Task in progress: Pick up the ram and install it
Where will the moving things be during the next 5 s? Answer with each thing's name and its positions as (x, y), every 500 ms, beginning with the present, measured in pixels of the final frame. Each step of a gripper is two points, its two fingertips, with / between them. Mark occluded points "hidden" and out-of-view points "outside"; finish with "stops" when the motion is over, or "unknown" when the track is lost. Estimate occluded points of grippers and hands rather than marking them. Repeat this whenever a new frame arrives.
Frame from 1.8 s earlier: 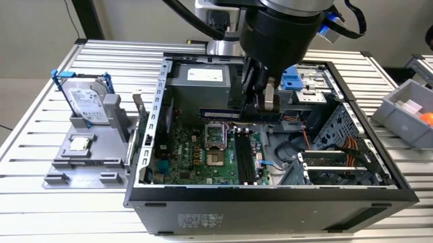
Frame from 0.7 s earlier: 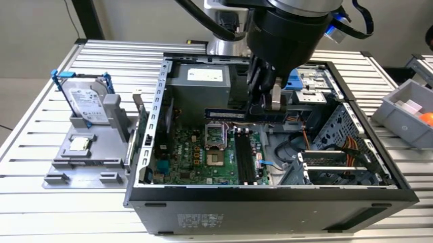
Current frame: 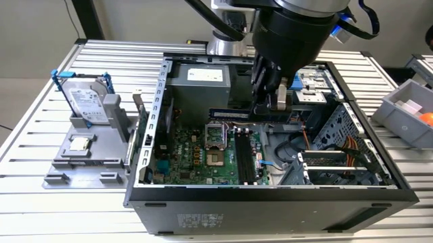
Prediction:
dark blue RAM stick: (250, 116) (255, 115) (260, 115) (264, 115) (267, 115) (270, 115) (273, 115) (275, 115) (275, 114) stops
gripper: (255, 116)/(255, 116) (260, 115)/(260, 115) (264, 115)/(264, 115) (267, 115)/(267, 115) (270, 115)/(270, 115) (273, 115)/(273, 115) (277, 115)/(277, 115) stops

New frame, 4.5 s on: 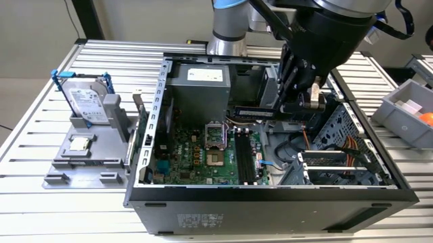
dark blue RAM stick: (275, 114) (274, 111) (273, 108) (273, 105) (271, 101) (271, 98) (270, 95) stops
gripper: (278, 114)/(278, 114) (278, 112)/(278, 112) (277, 111)/(277, 111) (275, 106)/(275, 106) (274, 102)/(274, 102) (273, 99)/(273, 99) (272, 96)/(272, 96) stops

